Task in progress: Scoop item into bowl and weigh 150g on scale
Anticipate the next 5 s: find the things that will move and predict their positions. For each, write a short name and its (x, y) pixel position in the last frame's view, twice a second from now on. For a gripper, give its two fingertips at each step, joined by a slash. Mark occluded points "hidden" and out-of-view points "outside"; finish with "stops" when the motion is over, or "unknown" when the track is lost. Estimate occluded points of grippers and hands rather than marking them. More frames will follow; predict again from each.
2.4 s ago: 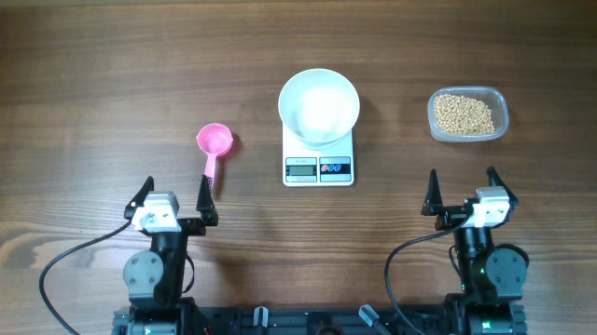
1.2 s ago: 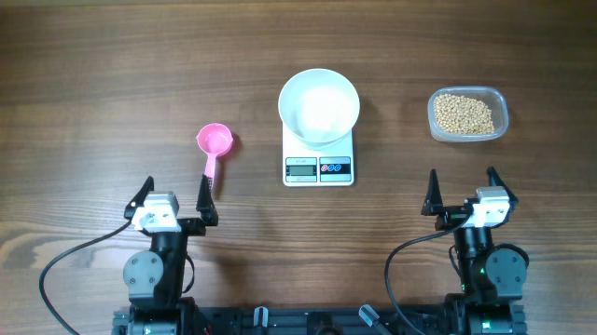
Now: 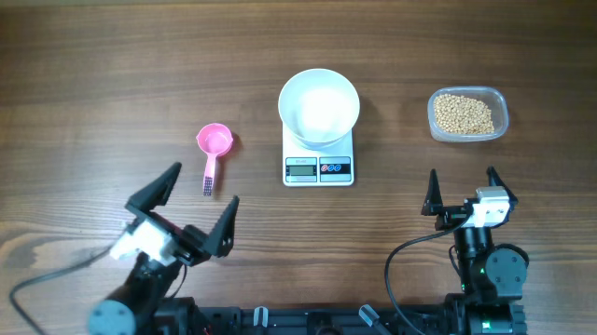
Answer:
pink measuring scoop: (214, 151) (214, 151) (214, 151) (214, 151) (214, 151) (214, 151) (214, 152) (205, 152) (210, 118) (227, 93) (254, 65)
robot's left gripper: (182, 163)/(236, 196) (201, 149)/(243, 155) (180, 174)/(220, 153) (182, 170)/(211, 151) (199, 178)/(220, 163) (203, 178)/(219, 168) (207, 174)/(217, 168) (214, 169)/(215, 168) (231, 138)/(231, 138) (253, 121)/(253, 121) (287, 97)/(287, 97)
robot's right gripper: (434, 170)/(488, 168) (434, 170)/(488, 168) (434, 170)/(488, 168) (434, 170)/(488, 168) (434, 170)/(488, 168) (434, 170)/(488, 168) (434, 170)/(488, 168) (434, 170)/(488, 168) (434, 170)/(488, 168) (431, 169)/(484, 165) (424, 181)/(450, 160)

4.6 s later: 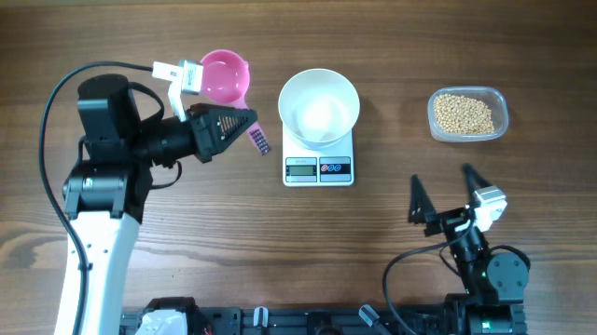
pink measuring scoop: (230, 88) (260, 60) (311, 53) (349, 65) (358, 73) (358, 72) (359, 73) (360, 74) (362, 76) (363, 75) (367, 71)
robot's left gripper: (256, 115)/(256, 115) (293, 89)/(293, 89) (347, 76)/(347, 76) (380, 83)/(380, 83) (387, 92)/(388, 91) (388, 91)/(388, 91) (387, 92)/(387, 92) (387, 94)/(387, 94) (390, 97)/(391, 97) (391, 96)/(391, 96) (377, 107)/(405, 91)
robot's right gripper: (414, 176)/(461, 165) (427, 173)/(451, 157) (409, 119)/(397, 128) (404, 120)/(389, 127) (402, 116)/(391, 123) (400, 111)/(393, 117) (400, 112)/(394, 116) (398, 112)/(395, 115) (399, 112)/(396, 114) (397, 112)/(397, 113) (400, 108)/(400, 108)

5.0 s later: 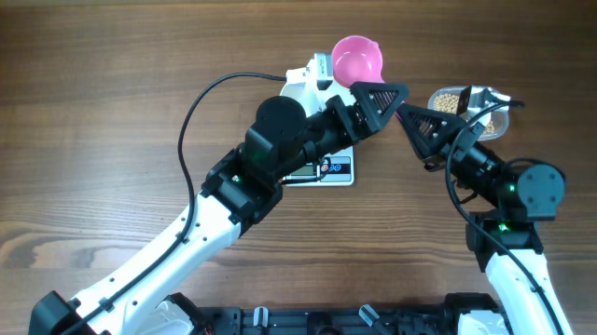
pink measuring scoop: (367, 71) (429, 77) (458, 109) (466, 104) (472, 92) (491, 88) (497, 94) (494, 98) (494, 97) (491, 97) (483, 97)
robot's left gripper: (377, 107)/(405, 91) (331, 135)/(371, 127) (296, 158)/(326, 155) (286, 157)/(291, 157) (303, 175)/(303, 175) (328, 179)/(328, 179) (323, 175)/(323, 175) (303, 182)/(303, 182) (318, 159)/(318, 159) (314, 169)/(314, 169) (325, 172)/(325, 172)
robot's right gripper: (400, 108)/(400, 108) (450, 99)/(450, 100) (475, 135)/(475, 135) (480, 125)/(480, 125) (484, 116)/(484, 116) (503, 110)/(503, 111) (505, 114)/(505, 114) (503, 117)/(503, 117) (503, 116)/(503, 116) (502, 117)/(502, 117) (493, 116)/(494, 116)

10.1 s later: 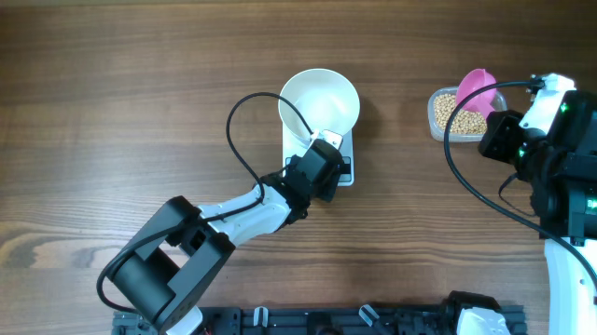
pink measuring scoop: (482, 98) (480, 102) (480, 101) (483, 95) (481, 89) (482, 90) (487, 92) (489, 93) (489, 93) (490, 89) (493, 76)
robot's left gripper: (325, 168)/(325, 168) (323, 148)/(324, 148) (204, 145)/(216, 145) (144, 153)/(194, 139) stops
robot's right gripper: (492, 117)/(492, 117) (491, 121)/(491, 121) (491, 120)/(491, 120) (495, 112)/(496, 112) (492, 107)/(492, 107) (491, 107)/(492, 107) (497, 108)/(497, 108) (497, 108)/(497, 108) (497, 108)/(497, 108) (500, 100)/(500, 100) (503, 92)/(504, 92)

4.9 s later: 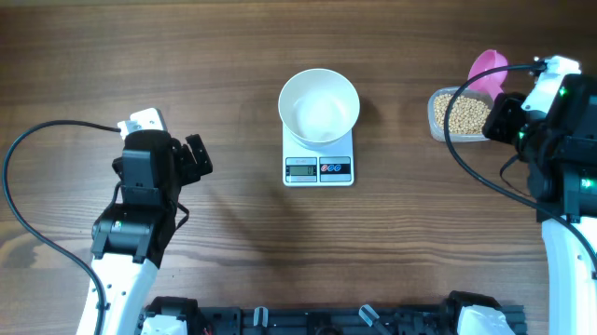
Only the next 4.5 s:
pink measuring scoop: (493, 79) (497, 66) (490, 64) (485, 68) (489, 65) (498, 52) (497, 49) (491, 63) stops
robot's left gripper: (144, 153)/(194, 139) (144, 153)/(194, 139) (144, 153)/(194, 139) (144, 153)/(194, 139) (144, 153)/(194, 139) (144, 153)/(194, 139) (180, 141)/(227, 135) (251, 161)/(282, 174) (247, 166)/(292, 177) (241, 160)/(287, 170)
robot's right gripper: (501, 97)/(502, 97) (507, 83)/(507, 83) (497, 87)/(497, 87) (495, 90)/(495, 90) (497, 85)/(498, 85) (508, 66)/(509, 67) (503, 75)/(504, 75) (500, 84)/(500, 84) stops

